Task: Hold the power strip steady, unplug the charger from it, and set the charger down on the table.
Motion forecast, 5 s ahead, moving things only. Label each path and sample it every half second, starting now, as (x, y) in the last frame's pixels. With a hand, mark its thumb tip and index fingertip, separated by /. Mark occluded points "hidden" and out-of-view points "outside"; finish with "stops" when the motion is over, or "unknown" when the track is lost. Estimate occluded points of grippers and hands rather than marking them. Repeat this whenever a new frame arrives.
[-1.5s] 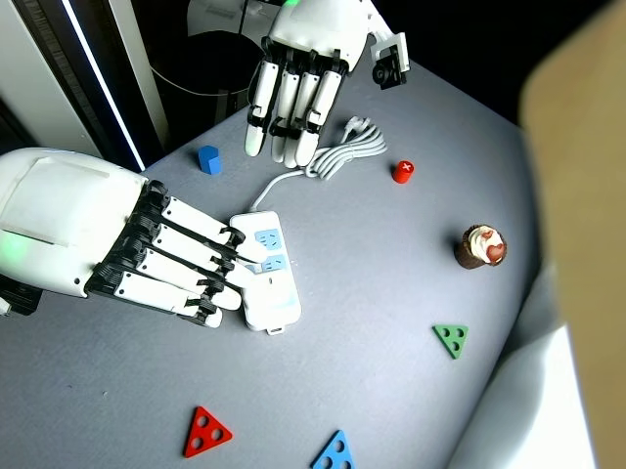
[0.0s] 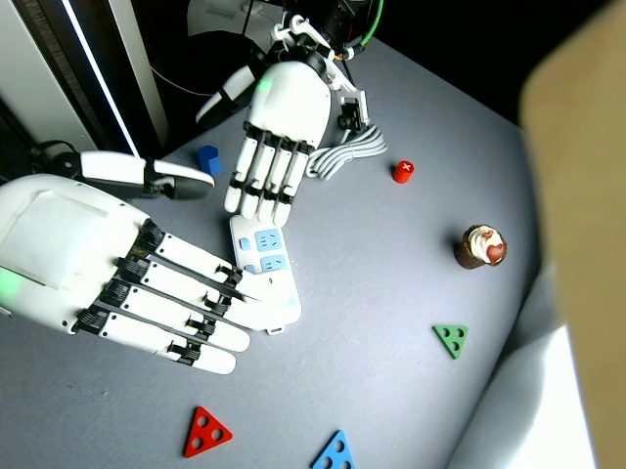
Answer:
left robot hand: (212, 186)/(276, 291) (217, 215)/(275, 305) (221, 245)/(275, 319) (238, 253)/(290, 314) (252, 259)/(301, 316) (260, 264)/(306, 320) (261, 268)/(299, 325) (259, 272)/(286, 321) (256, 276)/(272, 315) (260, 271)/(278, 309) (256, 280)/(278, 318)
right robot hand: (199, 122)/(230, 210) (201, 136)/(232, 220) (204, 150)/(234, 230) stops

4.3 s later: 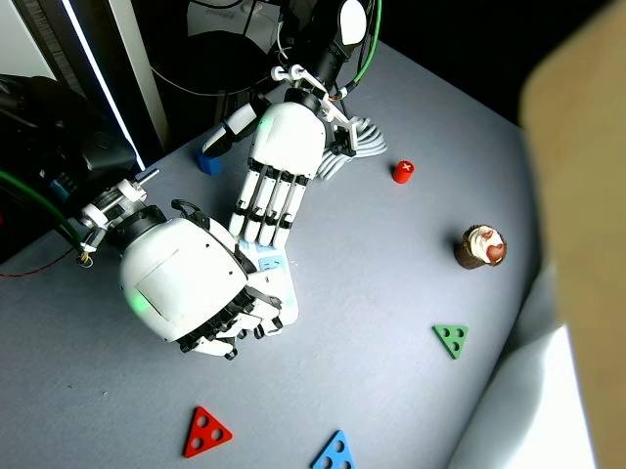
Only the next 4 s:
white charger: (264, 287) (277, 281) (256, 312) hidden hidden hidden hidden (195, 345) (195, 345)
left robot hand: (256, 274)/(273, 311) (266, 268)/(287, 306) (242, 298)/(264, 335) (211, 308)/(224, 340) (194, 322)/(207, 356) (192, 323)/(215, 366) (205, 297)/(270, 355) (199, 207)/(279, 250) (190, 199)/(277, 258)
right robot hand: (203, 154)/(234, 234) (204, 154)/(235, 234) (203, 154)/(234, 234) (203, 154)/(234, 234) (203, 154)/(234, 234) (203, 154)/(234, 234) (203, 154)/(234, 234) (206, 150)/(234, 234) (219, 136)/(259, 221)

